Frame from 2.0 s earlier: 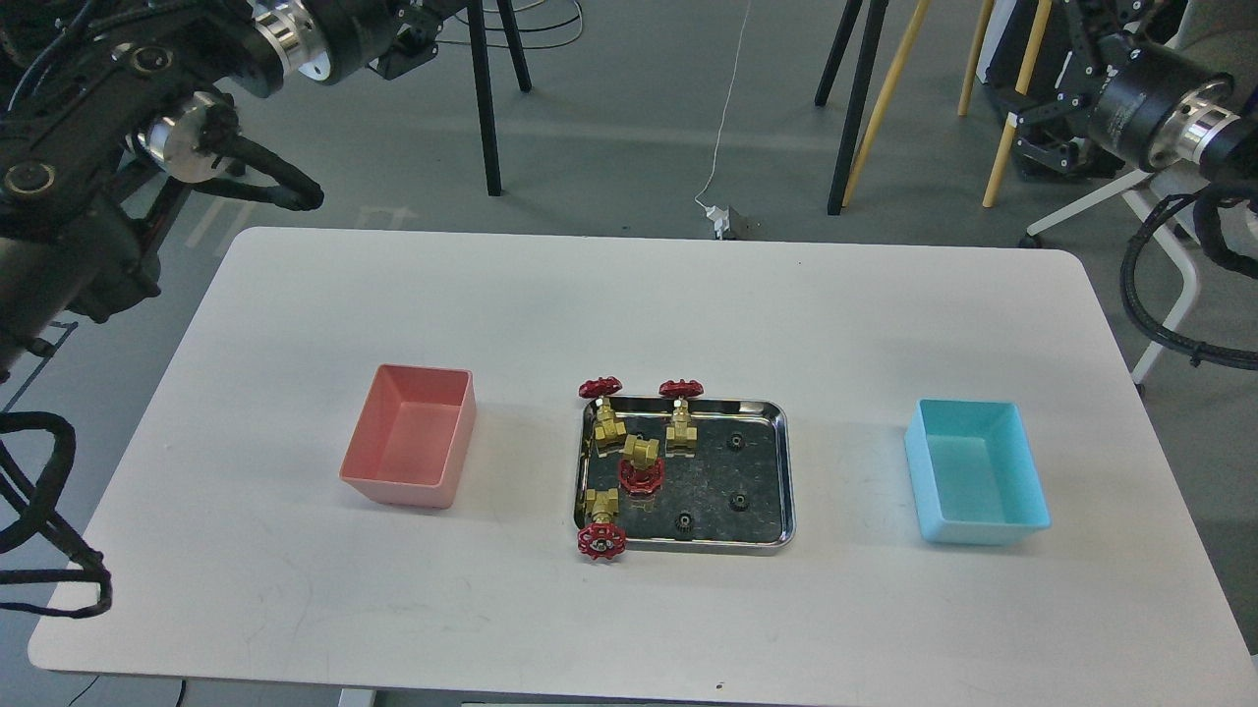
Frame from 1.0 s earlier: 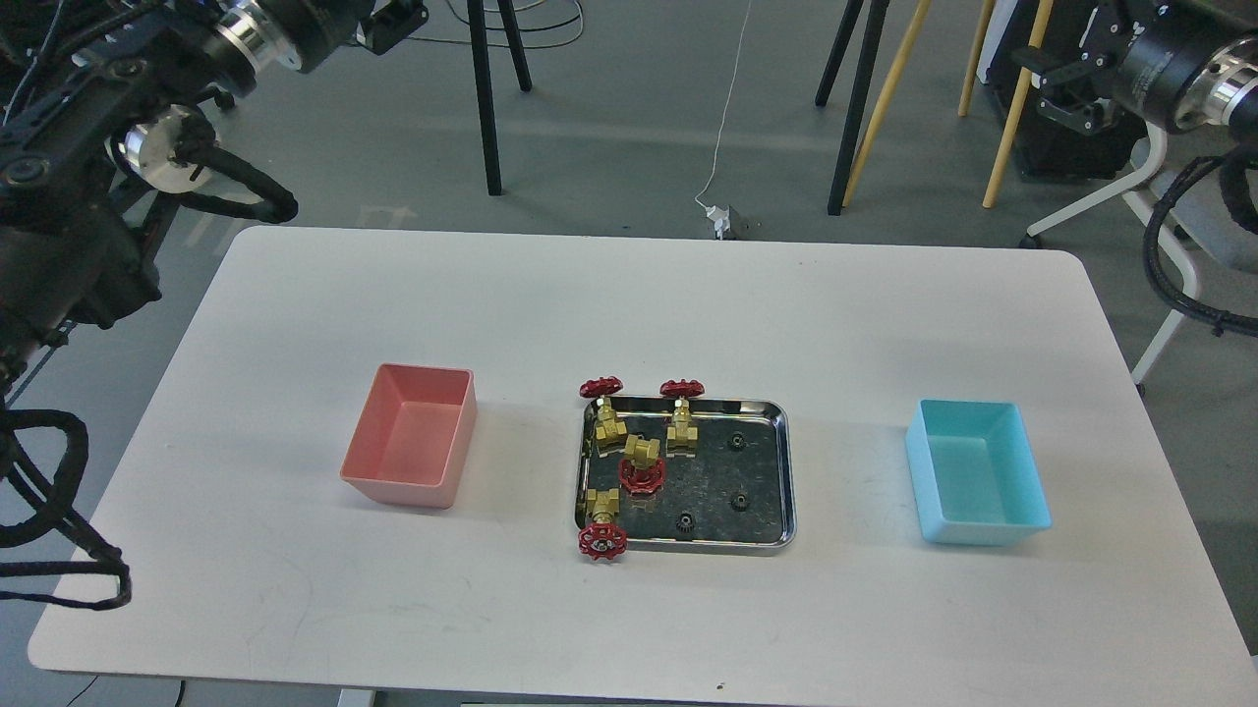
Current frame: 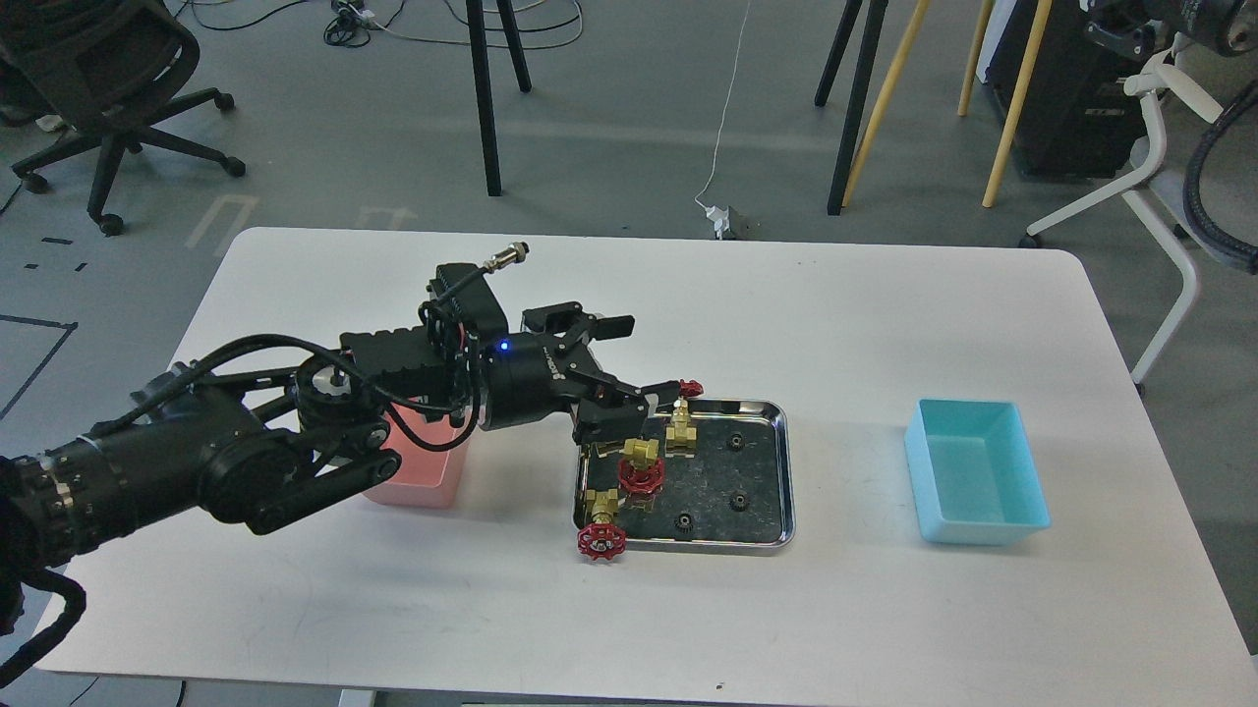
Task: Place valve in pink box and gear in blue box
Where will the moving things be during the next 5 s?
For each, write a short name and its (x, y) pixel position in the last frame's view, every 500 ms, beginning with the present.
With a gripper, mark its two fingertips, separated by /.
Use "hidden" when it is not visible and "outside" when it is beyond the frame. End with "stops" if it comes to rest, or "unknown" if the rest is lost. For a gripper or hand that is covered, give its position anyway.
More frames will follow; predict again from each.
brass valve with red handwheel: (641, 467) (641, 467) (641, 465) (632, 460) (635, 456) (528, 387) (445, 391) (415, 406) (429, 425) (425, 444) (425, 444)
robot's left gripper: (668, 390)/(624, 333) (657, 434)/(617, 373) (665, 469)/(630, 412) (647, 448)/(628, 419) (645, 439)/(642, 433) (544, 377)/(538, 371) (419, 361)/(413, 356) (394, 396)/(385, 391) (422, 391)/(373, 368) (337, 165)/(282, 178) outside
robot's right gripper: outside outside outside outside outside outside outside outside outside outside (815, 158)/(866, 201)

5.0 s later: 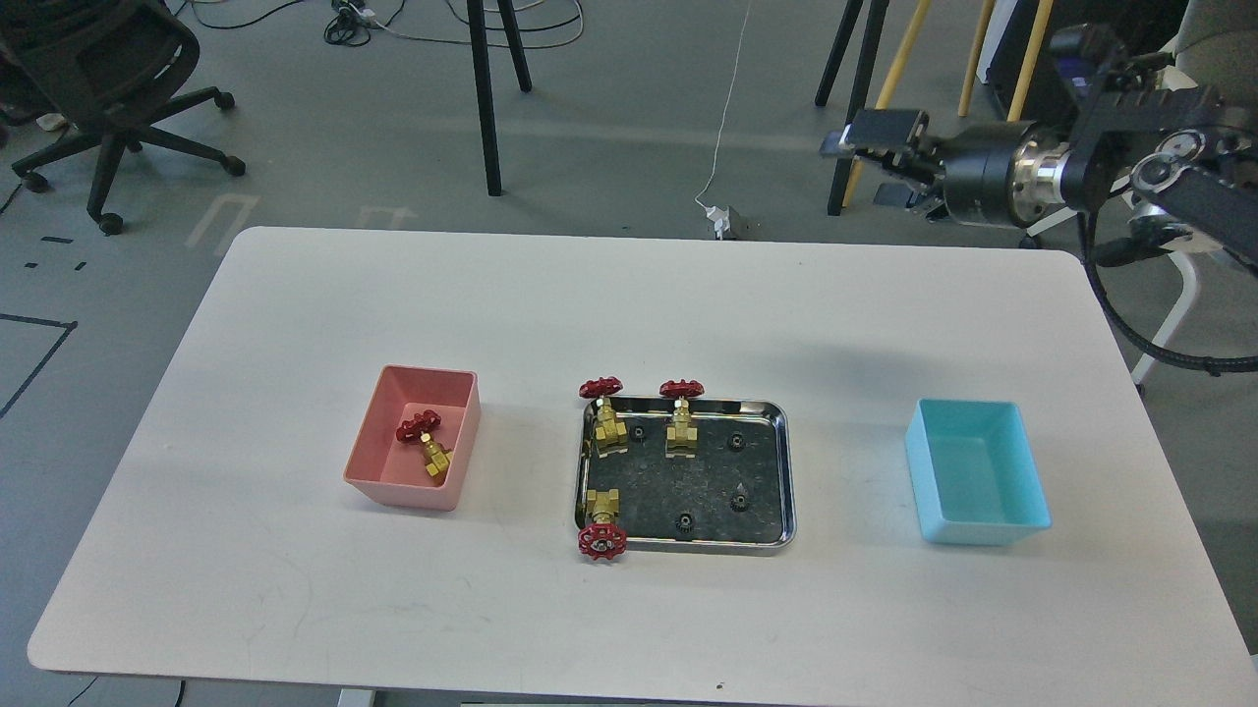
robot's right gripper: (811, 165)/(863, 206) (746, 403)/(806, 379) (732, 471)/(785, 432) (695, 507)/(741, 467) (710, 513)/(750, 475) (709, 527)/(746, 488) (701, 522)/(730, 489) (708, 516)/(734, 483) (720, 514)/(739, 489) (714, 510)/(725, 494) (712, 510)/(722, 496)

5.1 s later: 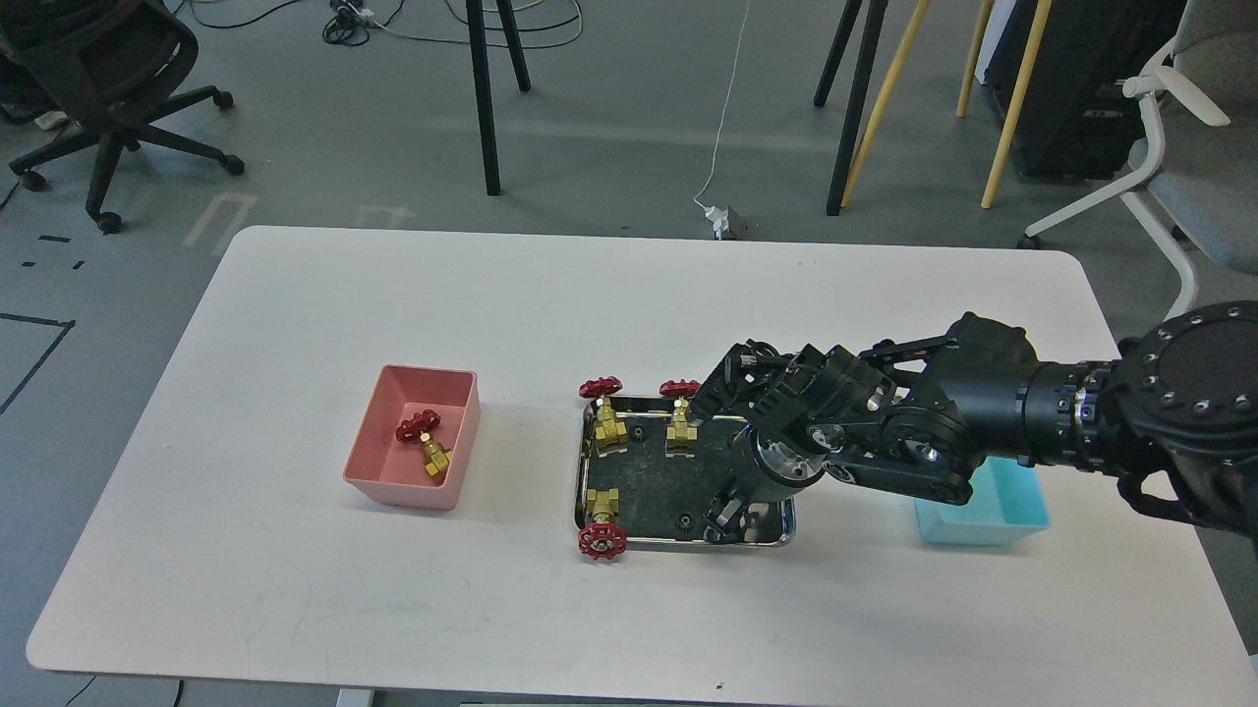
small black gear: hidden hidden hidden hidden hidden hidden (875, 369) (983, 418) (997, 468) (987, 481) (987, 481)
robot's right gripper: (713, 509)/(722, 496) (711, 499)/(718, 490) (705, 513)/(733, 475) (715, 525)/(743, 486) (730, 516)/(740, 503) (719, 494)/(724, 487) (824, 372)/(831, 368) (1012, 449)/(1021, 447) (963, 455)/(1017, 448) (885, 168)/(928, 195) outside/(948, 27)

